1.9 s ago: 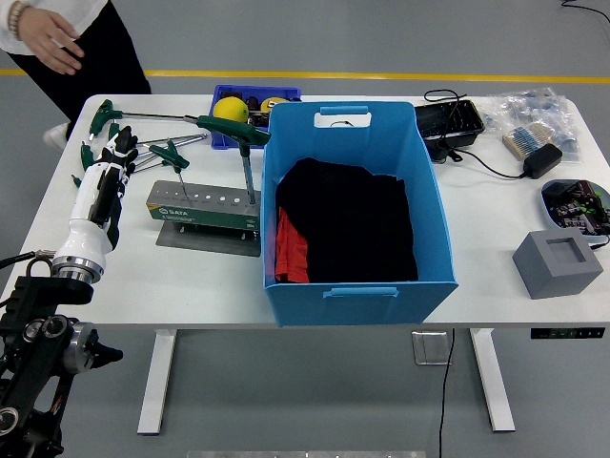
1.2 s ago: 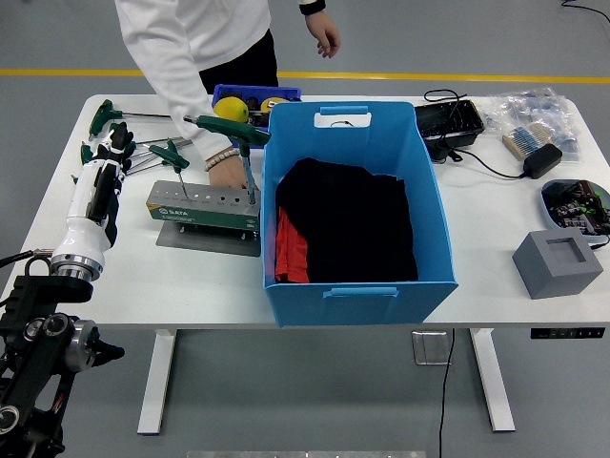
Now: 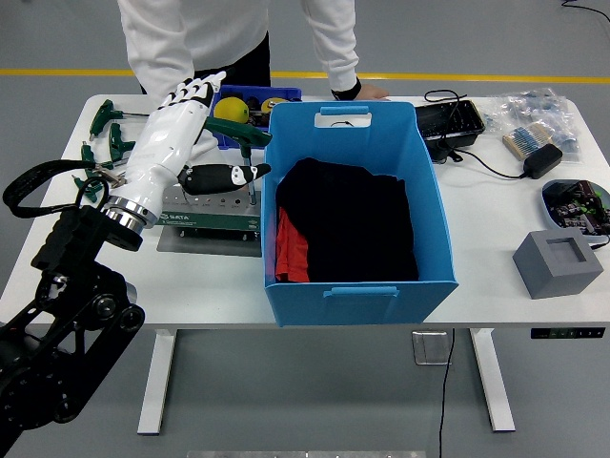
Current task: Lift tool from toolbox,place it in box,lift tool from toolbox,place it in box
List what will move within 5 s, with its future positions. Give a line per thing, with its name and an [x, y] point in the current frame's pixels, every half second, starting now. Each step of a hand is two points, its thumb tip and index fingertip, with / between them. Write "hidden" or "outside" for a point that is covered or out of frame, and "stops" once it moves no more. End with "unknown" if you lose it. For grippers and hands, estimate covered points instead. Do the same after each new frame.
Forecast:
left robot hand: [270, 168]/[225, 73] [281, 160]/[273, 65] [272, 164]/[254, 81] [270, 153]/[257, 92] [269, 156]/[255, 96] [263, 158]/[249, 104] [260, 160]/[245, 110] [260, 162]/[243, 115] [259, 159]/[240, 114] [260, 164]/[242, 117] [259, 165]/[241, 117]

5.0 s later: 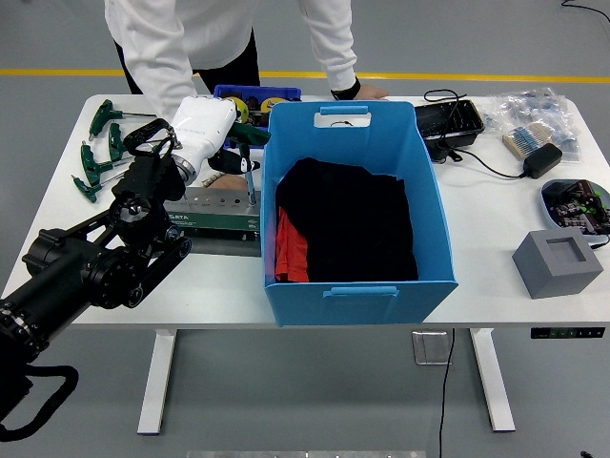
large green T-handle hex key: [237, 151] [237, 151] [239, 150] [244, 143] [247, 131] [243, 109] [247, 119] [243, 134] [247, 147] [255, 146] [266, 118]
small green T-handle hex key: [173, 172] [173, 172] [173, 172] [175, 172] [176, 170] [174, 158] [181, 185] [174, 179] [183, 179] stops
green and grey metal tool rack: [207, 220] [207, 220] [207, 220] [209, 221] [210, 219] [211, 199] [211, 218] [204, 221] [207, 224] [213, 227] [214, 227]
left robot hand: [259, 165]/[241, 117] [264, 163]/[239, 117] [271, 155]/[239, 114] [270, 142]/[247, 106] [269, 128]/[253, 94] [264, 107]/[247, 73] [266, 120]/[253, 84] [264, 137]/[251, 100] [266, 150]/[254, 111] [274, 148]/[263, 106] [286, 121]/[276, 77]
human hand on the left: [248, 194]/[238, 206] [248, 194]/[238, 206] [248, 194]/[238, 206] [251, 192]/[239, 206] [253, 188]/[240, 201] [250, 159]/[234, 167] [218, 185]/[215, 195] [208, 191]/[203, 197] [217, 194]/[209, 201] [224, 192]/[208, 198] [222, 195]/[205, 204]

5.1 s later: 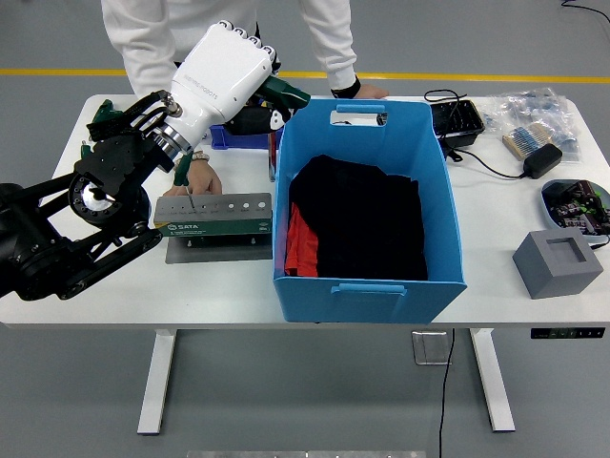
large green T-handle hex key: [269, 112] [282, 58] [356, 100] [358, 181] [369, 206] [363, 211] [340, 209] [335, 209] stops
left robot hand: [289, 114]/[279, 70] [299, 63]/[288, 11] [371, 89]/[357, 40] [381, 177]/[375, 138] [395, 210]/[394, 172] [388, 224]/[394, 170] [412, 194]/[415, 136] [402, 141]/[394, 83] [272, 94]/[254, 65] [159, 112]/[145, 109] [149, 163]/[149, 173]
human hand on the right: [356, 101]/[389, 94] [360, 122]/[377, 124] [326, 121]/[347, 124] [339, 106]/[360, 122] [367, 91]/[382, 92] [355, 98]/[387, 92] [351, 100]/[387, 94] stops

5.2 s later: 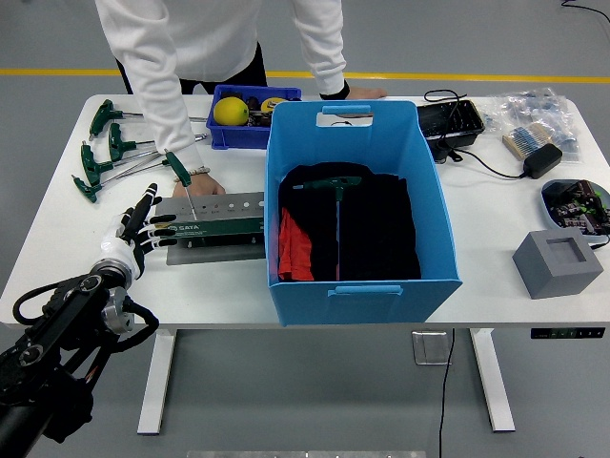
small green T-handle hex key: [182, 178] [182, 178] [182, 178] [184, 178] [185, 169] [183, 156] [179, 149] [187, 147] [217, 143] [294, 168] [334, 198]
left robot hand: [154, 185]/[161, 199] [160, 177]/[180, 197] [166, 162]/[185, 188] [170, 158]/[199, 178] [170, 138]/[206, 162] [175, 118]/[207, 150] [187, 102]/[204, 136] [207, 93]/[213, 118] [252, 94]/[245, 110] [341, 158]/[323, 155] [368, 217]/[352, 189]
human hand on the left: [225, 195]/[210, 207] [225, 195]/[210, 207] [225, 195]/[210, 207] [225, 195]/[210, 207] [223, 193]/[210, 204] [220, 188]/[209, 199] [189, 155]/[177, 168] [146, 110]/[130, 127] outside outside outside
human hand on the right: [351, 100]/[387, 94] [351, 100]/[387, 94] [351, 100]/[387, 94] [351, 100]/[387, 94] [351, 100]/[387, 94] [351, 100]/[387, 94] [351, 100]/[387, 94] [345, 94]/[371, 90] [253, 67]/[268, 71] [73, 59]/[89, 67] outside

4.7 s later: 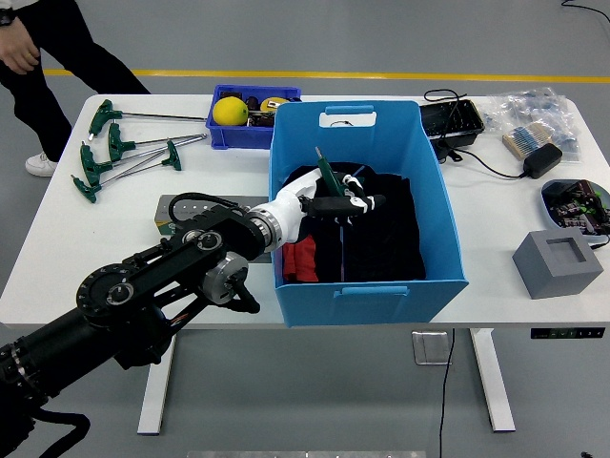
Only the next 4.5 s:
small green T-handle hex key: [334, 187] [335, 206] [355, 220] [373, 281] stops
left robot hand: [384, 199]/[362, 186] [356, 229]/[345, 191] [358, 218]/[362, 172] [408, 191]/[405, 117] [315, 128]/[288, 75] [196, 133]/[189, 117] [177, 131]/[173, 119] [164, 127]/[162, 118] [154, 119]/[152, 111] [142, 109]/[141, 101]

